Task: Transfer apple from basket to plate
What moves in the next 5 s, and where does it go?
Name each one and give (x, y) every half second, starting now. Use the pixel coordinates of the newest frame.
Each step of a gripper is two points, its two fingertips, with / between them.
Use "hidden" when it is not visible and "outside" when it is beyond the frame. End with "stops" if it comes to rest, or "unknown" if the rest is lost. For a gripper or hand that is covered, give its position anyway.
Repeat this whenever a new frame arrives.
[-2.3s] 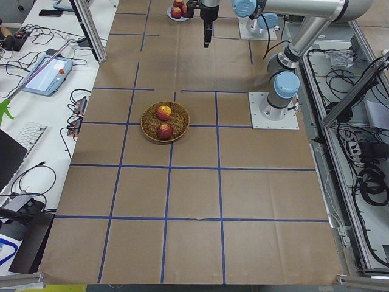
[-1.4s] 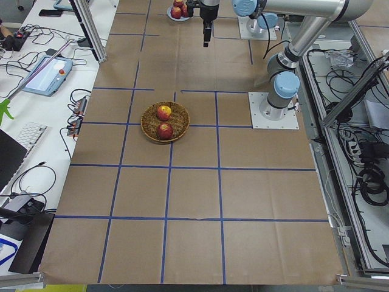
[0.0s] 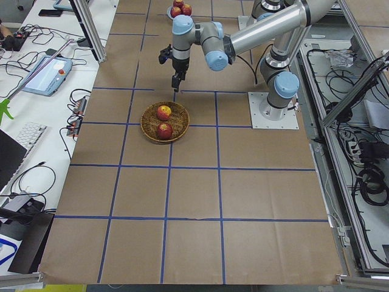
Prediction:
red-yellow apple: (164, 113) (164, 113) (165, 113) (165, 113) (165, 101) (166, 89) (167, 77) (173, 64) (179, 52) (179, 54) (178, 56)
robot's left gripper: (178, 91)/(184, 80) (162, 107)/(169, 96) (162, 114)/(168, 102) (163, 118)/(169, 107) (162, 118)/(167, 109) (159, 110)/(162, 103) (164, 84)/(166, 78) (175, 65)/(176, 59) (179, 58)/(179, 53) (178, 60)/(179, 55) (178, 62)/(178, 56)

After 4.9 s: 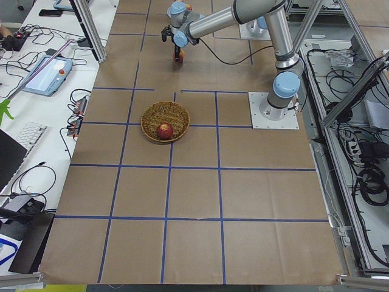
robot's left gripper: (178, 62)/(178, 56) (177, 62)/(178, 54) (177, 53)/(178, 44) (179, 45)/(180, 36) (183, 50)/(185, 40) (185, 52)/(187, 41) (193, 50)/(195, 39) stops
robot's right gripper: outside outside outside outside outside (183, 8)/outside (180, 31)/(180, 21) (177, 48)/(177, 38) (176, 57)/(176, 48) (176, 61)/(177, 52) (176, 59)/(176, 53)

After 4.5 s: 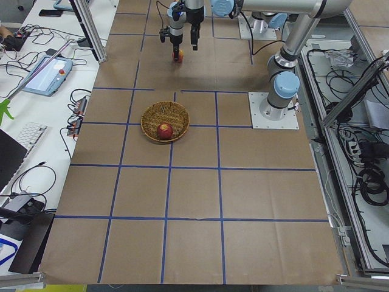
robot's right gripper: (176, 61)/(177, 52) (176, 59)/(176, 53) (173, 37)/(173, 32) (175, 9)/(174, 4) outside (179, 1)/outside (178, 4)/outside (178, 4)/outside outside outside outside

